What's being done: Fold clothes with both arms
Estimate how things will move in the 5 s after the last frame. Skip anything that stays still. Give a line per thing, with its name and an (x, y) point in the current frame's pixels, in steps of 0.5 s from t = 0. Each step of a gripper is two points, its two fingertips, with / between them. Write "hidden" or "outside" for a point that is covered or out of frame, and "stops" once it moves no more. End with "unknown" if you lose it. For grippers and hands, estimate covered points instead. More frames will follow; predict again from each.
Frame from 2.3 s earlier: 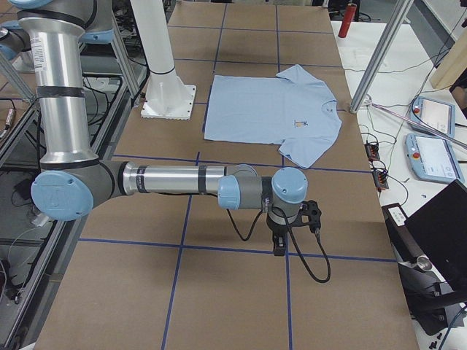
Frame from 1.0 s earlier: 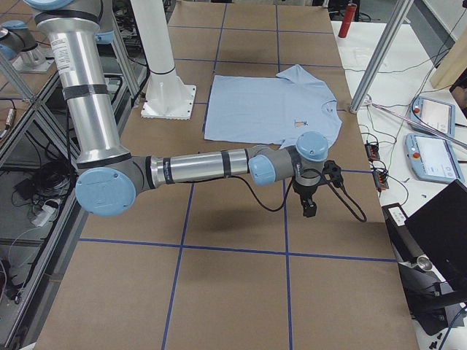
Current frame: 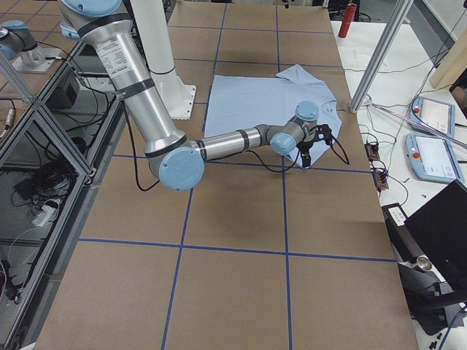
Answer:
robot's right gripper: (301, 149)/(305, 166) (297, 149)/(302, 165) (299, 152)/(303, 167) (303, 154)/(307, 169) (303, 158)/(307, 172) (304, 163)/(306, 171) (304, 167)/(304, 168) (308, 158)/(308, 158) (305, 136)/(305, 136) (314, 122)/(314, 122) (318, 118)/(319, 119)

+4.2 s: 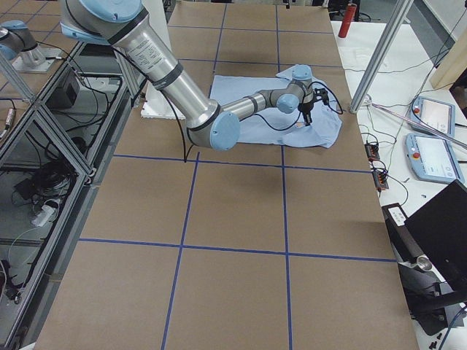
robot's left gripper: (293, 4)/(287, 10) (294, 3)/(288, 10) (295, 3)/(290, 10) (298, 13)/(296, 18) (294, 40)/(294, 46) (297, 54)/(299, 60) (296, 61)/(298, 68) (296, 62)/(298, 69) (295, 64)/(297, 70) (297, 67)/(297, 68) (299, 66)/(299, 66)
robot's right gripper: (306, 126)/(306, 126) (318, 120)/(318, 120) (318, 115)/(320, 120) (316, 111)/(319, 123) (303, 112)/(304, 125) (296, 117)/(296, 131) (293, 118)/(292, 134) stops

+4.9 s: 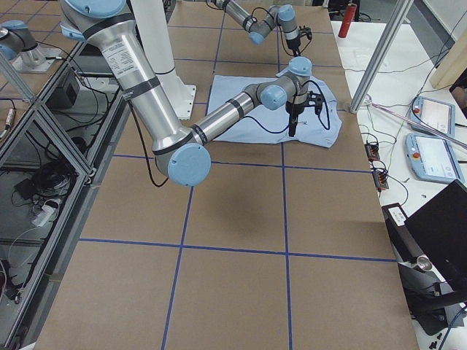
robot's left gripper: (298, 66)/(298, 66) (302, 81)/(302, 81) (306, 91)/(306, 91) (307, 91)/(308, 93) (300, 84)/(304, 91) (282, 67)/(282, 73) (273, 55)/(271, 61) stops
robot's right gripper: (293, 120)/(291, 136) (293, 121)/(292, 137) (293, 123)/(292, 138) (293, 124)/(291, 139) (287, 122)/(285, 138) (252, 123)/(249, 138) (222, 121)/(219, 134) (213, 128)/(210, 142) (211, 131)/(208, 143) (209, 134)/(207, 143) (208, 137)/(207, 141)

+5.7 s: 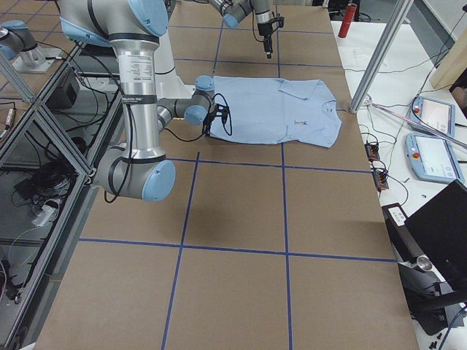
light blue t-shirt: (274, 111) (275, 110) (276, 110) (276, 110) (276, 110) (276, 110) (276, 109) (276, 109) (273, 109) (266, 108) (259, 108)
robot's left gripper: (270, 54)/(269, 59) (243, 66)/(245, 71) (224, 72)/(228, 79) (219, 72)/(222, 80) (217, 74)/(220, 81) (216, 75)/(219, 81) (217, 78)/(218, 81) (217, 79)/(217, 79) (214, 72)/(214, 72) (199, 61)/(199, 62) (205, 57)/(205, 57)
robot's right gripper: (208, 134)/(208, 134) (211, 126)/(211, 127) (214, 123)/(214, 124) (215, 123)/(215, 123) (216, 122)/(215, 123) (216, 122)/(216, 122) (217, 122)/(217, 122) (217, 121)/(217, 122) (212, 114)/(212, 115) (195, 107)/(195, 108) (209, 106)/(209, 107)

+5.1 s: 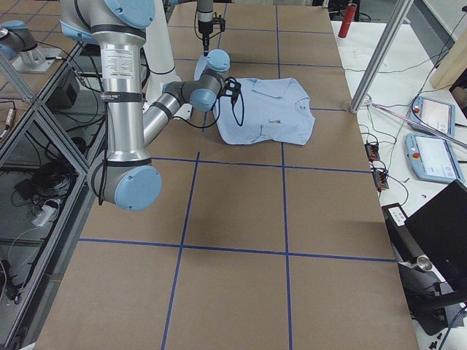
light blue t-shirt: (258, 108) (265, 108) (272, 108) (277, 109) (278, 110) stops
robot's left gripper: (207, 57)/(207, 57) (236, 58)/(236, 58) (260, 55)/(260, 56) (275, 60)/(275, 60) (283, 67)/(283, 67) (291, 72)/(291, 72) (296, 72)/(296, 73) (297, 73)/(297, 73) (297, 74)/(298, 74) (296, 72)/(299, 76) (295, 67)/(300, 74)
robot's right gripper: (214, 106)/(213, 107) (245, 109)/(245, 109) (270, 112)/(270, 113) (294, 116)/(294, 116) (303, 121)/(302, 122) (304, 125)/(304, 126) (305, 126)/(305, 127) (305, 126)/(305, 127) (303, 126)/(303, 127) (304, 120)/(300, 130) (278, 121)/(274, 136)

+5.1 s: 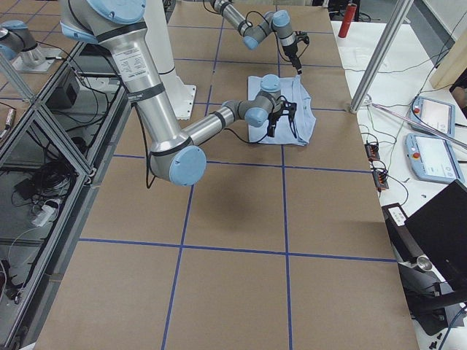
light blue t-shirt: (281, 111) (281, 111) (280, 112) (273, 114) (253, 121) (233, 128) (229, 130) stops
robot's left gripper: (295, 67)/(300, 74) (295, 67)/(299, 73) (295, 67)/(299, 73) (295, 67)/(299, 73) (295, 66)/(299, 73) (294, 66)/(299, 73) (288, 70)/(292, 76) (264, 78)/(269, 84) (237, 83)/(244, 89) (233, 86)/(239, 92) (232, 87)/(237, 93)
robot's right gripper: (274, 123)/(271, 137) (262, 131)/(258, 145) (257, 137)/(256, 143) (248, 140)/(248, 140) (214, 141)/(214, 141) (182, 138)/(182, 139) (190, 130)/(186, 141) (218, 116)/(212, 132) (229, 110)/(224, 127) stops

